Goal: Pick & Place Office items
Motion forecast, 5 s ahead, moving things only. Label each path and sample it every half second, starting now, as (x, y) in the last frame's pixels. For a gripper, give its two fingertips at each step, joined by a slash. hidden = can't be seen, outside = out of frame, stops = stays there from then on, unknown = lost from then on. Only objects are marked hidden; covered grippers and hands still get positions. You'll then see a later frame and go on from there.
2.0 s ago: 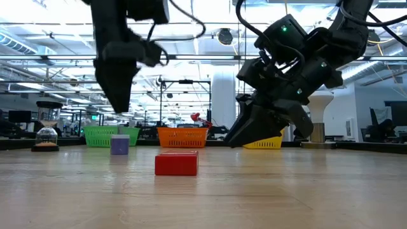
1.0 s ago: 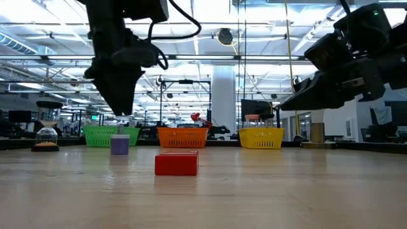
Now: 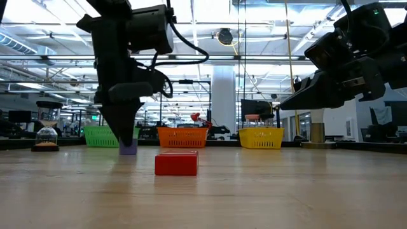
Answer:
purple charger block: (128, 144) (123, 130) (119, 116) (113, 122) (113, 132) hidden hidden hidden hidden hidden hidden
robot's left gripper: (121, 143)/(125, 145) (119, 118)/(125, 119) (116, 109)/(124, 110) (110, 122)/(118, 123) (112, 131)/(120, 132) (110, 131)/(119, 132) (114, 113)/(122, 113) (140, 79)/(140, 79) (150, 71)/(150, 71) (102, 70)/(101, 68) (45, 77)/(46, 76)
robot's right gripper: (281, 105)/(280, 105) (281, 105)/(280, 105) (281, 105)/(280, 105) (281, 105)/(280, 105) (281, 105)/(280, 105) (281, 105)/(280, 106) (281, 105)/(280, 105) (279, 100)/(278, 100) (275, 92)/(274, 92) (268, 87)/(268, 88) (268, 88)/(267, 89)

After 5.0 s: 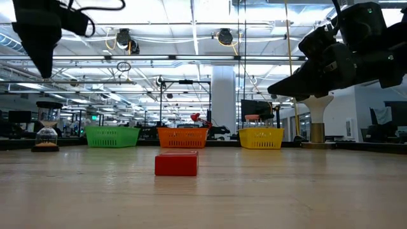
hourglass with black caps: (47, 127) (47, 127) (47, 127) (108, 121) (169, 115) (211, 117) (224, 129) (228, 130) stops
robot's left gripper: (45, 77)/(46, 76) (50, 88)/(55, 90) (44, 112)/(48, 115) (51, 111)/(53, 113) (160, 79)/(164, 75) (213, 108)/(215, 108) (219, 117)/(221, 119) (209, 110)/(210, 113) (189, 90)/(189, 90) (176, 83)/(176, 83) (169, 81)/(169, 80)
robot's right gripper: (268, 88)/(267, 89) (268, 88)/(267, 89) (268, 88)/(267, 89) (268, 88)/(267, 89) (267, 86)/(267, 86) (268, 90)/(268, 91) (268, 91)/(268, 91) (268, 91)/(268, 91) (268, 90)/(268, 91) (249, 83)/(249, 84) (233, 77)/(237, 79)

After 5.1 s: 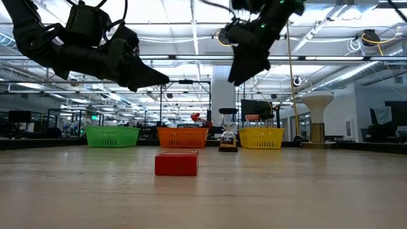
hourglass with black caps: (228, 130) (228, 130) (228, 130) (242, 114) (257, 106) (258, 123) (259, 128) stops
robot's left gripper: (170, 79)/(170, 79) (170, 79)/(170, 78) (170, 80)/(170, 79) (170, 80)/(170, 79) (170, 80)/(170, 79) (170, 80)/(170, 78) (170, 79)/(170, 78) (170, 79)/(170, 78) (170, 78)/(170, 77) (171, 79)/(170, 78) (181, 103)/(178, 102)
robot's right gripper: (230, 82)/(235, 86) (223, 101)/(234, 104) (220, 120)/(231, 120) (224, 109)/(231, 110) (248, 97)/(256, 97) (250, 109)/(257, 109) (249, 112)/(257, 111) (247, 113)/(255, 112) (251, 95)/(258, 95) (267, 96)/(267, 96) (267, 108)/(267, 108)

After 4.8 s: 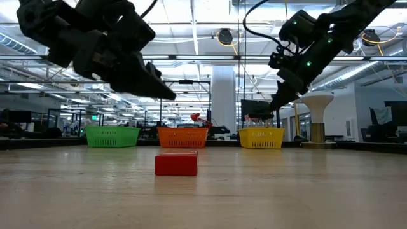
red rectangular box: (177, 163) (177, 163) (177, 163) (179, 160) (181, 156) (182, 154) (182, 154) (172, 153) (159, 140) (157, 122) (166, 117)
robot's left gripper: (175, 93)/(173, 92) (189, 122)/(173, 122) (199, 126)/(147, 138) (213, 153)/(164, 177) (208, 149)/(196, 157) (180, 136)/(182, 136) (186, 130)/(209, 127) (167, 147)/(187, 151) (152, 154)/(162, 160) (157, 103)/(164, 106) (171, 117)/(178, 116)
robot's right gripper: (268, 109)/(269, 109) (265, 104)/(265, 104) (266, 97)/(266, 97) (264, 94)/(264, 94) (264, 95)/(264, 95) (265, 95)/(265, 95) stops

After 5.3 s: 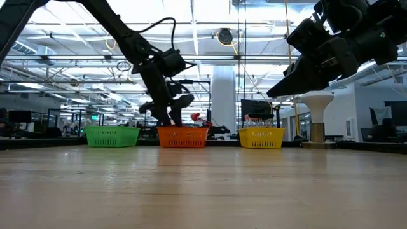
blue charger block: hidden hidden hidden hidden hidden hidden hidden hidden hidden (239, 128) (219, 144)
robot's left gripper: (174, 128)/(181, 127) (171, 121)/(183, 121) (189, 98)/(190, 98) (189, 90)/(189, 89) (189, 89)/(189, 89) (189, 89)/(189, 88) (189, 88)/(189, 87) (186, 95)/(186, 95) (185, 95)/(185, 94) (165, 103)/(165, 103) (163, 104)/(162, 103)
robot's right gripper: (267, 92)/(267, 92) (268, 94)/(268, 94) (306, 112)/(306, 112) outside outside outside outside outside outside (283, 132)/(282, 132) (219, 153)/(218, 151)

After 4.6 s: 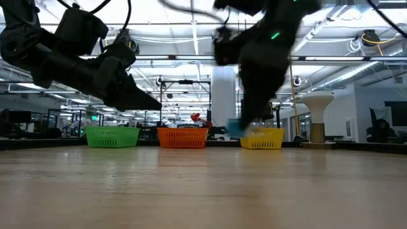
blue charger block: (239, 128) (214, 148) (214, 148) (214, 148) (217, 148) (209, 116) (202, 85) (201, 82) (199, 72) (185, 111) (174, 142)
robot's left gripper: (162, 105)/(162, 105) (162, 103)/(162, 102) (179, 115)/(179, 110) (208, 141)/(211, 146) (216, 147)/(217, 150) (208, 99)/(202, 92) (206, 92)/(199, 83) (207, 92)/(198, 80) (154, 89)/(151, 82) (136, 86)/(136, 84) (135, 88)/(135, 88)
robot's right gripper: (247, 132)/(247, 131) (215, 152)/(216, 150) (232, 130)/(230, 126) (248, 98)/(245, 103) (247, 96)/(244, 99) (241, 82)/(231, 68) (202, 99)/(197, 78) (197, 90)/(194, 79) (192, 75)/(193, 72) (176, 137)/(179, 136) (169, 150)/(172, 148)

